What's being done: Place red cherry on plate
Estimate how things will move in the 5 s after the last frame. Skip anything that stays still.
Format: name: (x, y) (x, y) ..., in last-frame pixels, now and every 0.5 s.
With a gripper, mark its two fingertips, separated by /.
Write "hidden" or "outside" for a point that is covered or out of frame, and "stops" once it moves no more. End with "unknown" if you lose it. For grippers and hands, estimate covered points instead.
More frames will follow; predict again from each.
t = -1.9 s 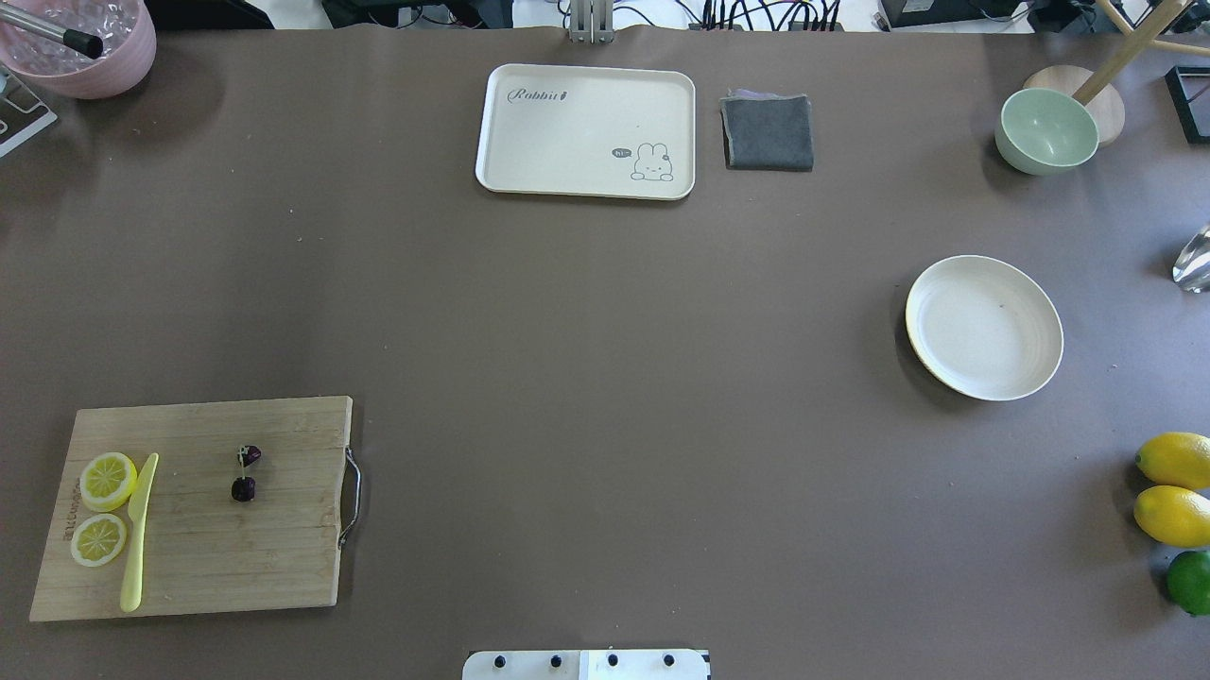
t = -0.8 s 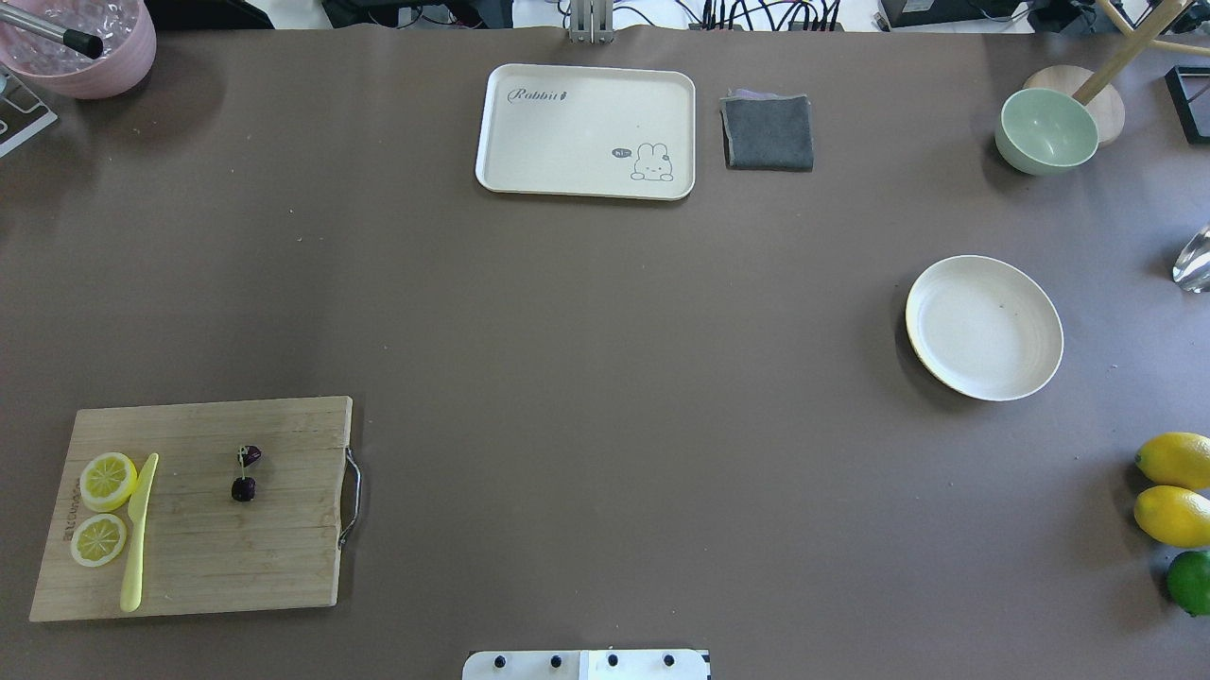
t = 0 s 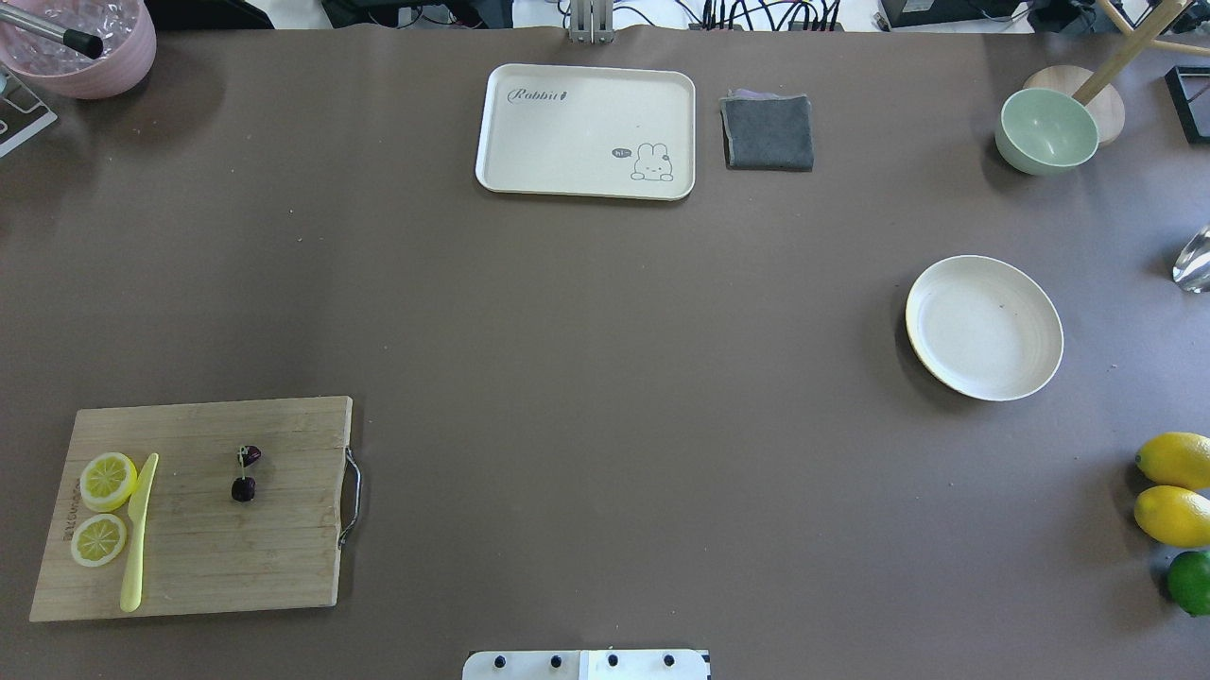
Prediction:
round white plate: (983, 327) (983, 327) (983, 327) (983, 327) (983, 327) (983, 327) (983, 327) (983, 327) (983, 327) (975, 327) (950, 311)
robot's right gripper: outside outside outside outside outside (1191, 260)/outside (1104, 271)/(1163, 266) (1044, 295)/(1102, 292) (1021, 317)/(1076, 312) (1032, 316)/(1041, 315) (1020, 303)/(1023, 303)

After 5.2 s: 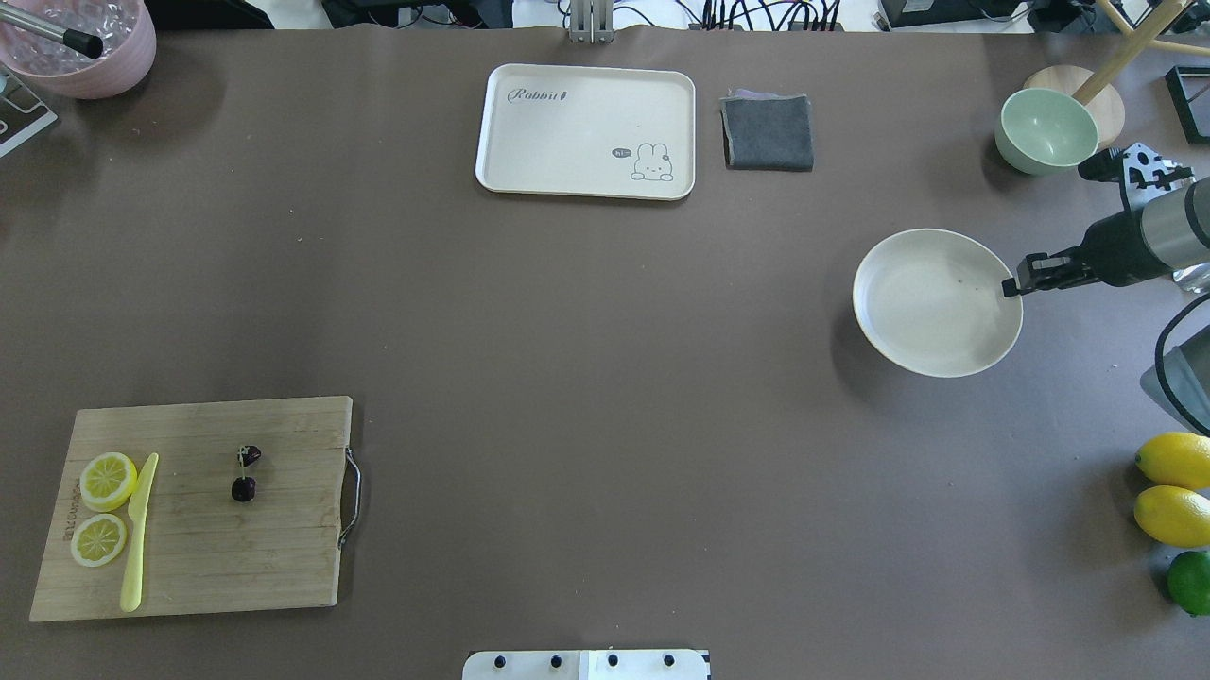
round white plate: (938, 302) (792, 315) (646, 328) (578, 342) (576, 357) (575, 370) stops
robot's left gripper: outside outside outside outside outside outside outside/(54, 182) (109, 294)/(190, 288) (191, 395)/(270, 387) (209, 433)/(282, 428) (210, 444)/(272, 440)
robot's right gripper: (1002, 288)/(1004, 288) (825, 258)/(827, 258) (679, 307)/(682, 308) (648, 356)/(651, 357) (642, 364)/(670, 367) (655, 306)/(723, 319) (751, 236)/(820, 248) (835, 228)/(905, 232) (848, 230)/(917, 232) stops

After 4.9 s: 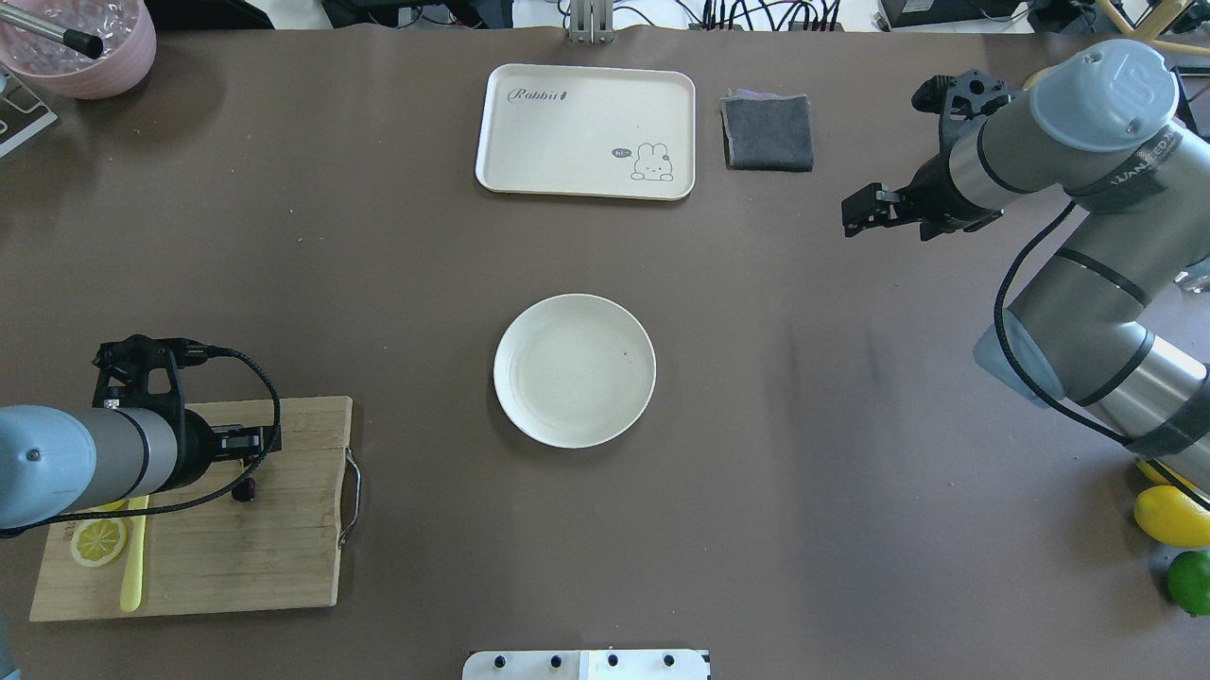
pair of dark red cherries: (246, 474) (246, 474) (275, 454) (320, 423) (366, 392) hidden hidden hidden hidden (573, 378) (573, 378)
robot's left gripper: (210, 442)/(274, 438) (216, 451)/(268, 449) (237, 457)/(247, 457) (237, 443)/(240, 443) (303, 387)/(305, 387) (440, 346)/(442, 346) (526, 315)/(528, 315) (570, 339)/(572, 339) (565, 362)/(579, 361) (508, 301)/(575, 303) (291, 147)/(375, 170)
robot's right gripper: (849, 231)/(918, 233) (849, 230)/(919, 233) (851, 230)/(920, 233) (853, 228)/(923, 231) (860, 230)/(930, 234) (863, 229)/(933, 233) (865, 228)/(935, 231) (868, 224)/(938, 228) (877, 215)/(948, 220) (904, 196)/(975, 203) (1026, 172)/(1099, 169)

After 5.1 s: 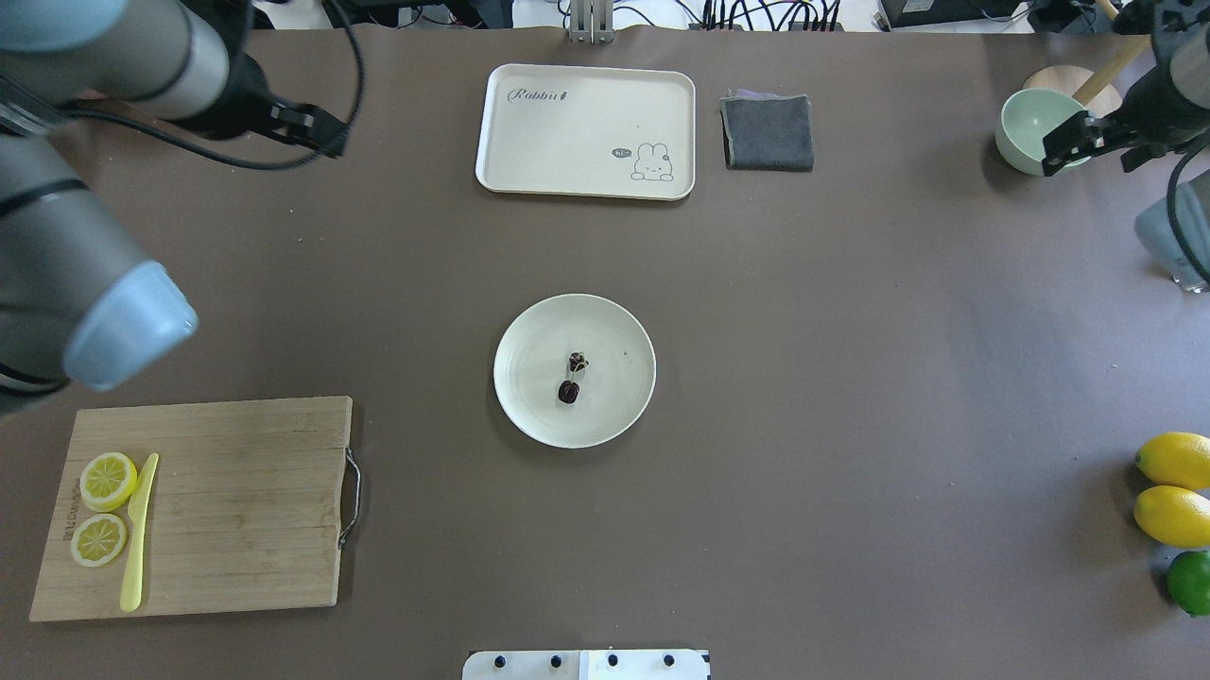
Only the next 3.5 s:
robot's left gripper: (250, 124)/(335, 149) (32, 46)/(124, 71) outside outside outside stops
robot's right gripper: (1049, 170)/(1124, 166) (1194, 185)/outside outside outside outside outside outside outside

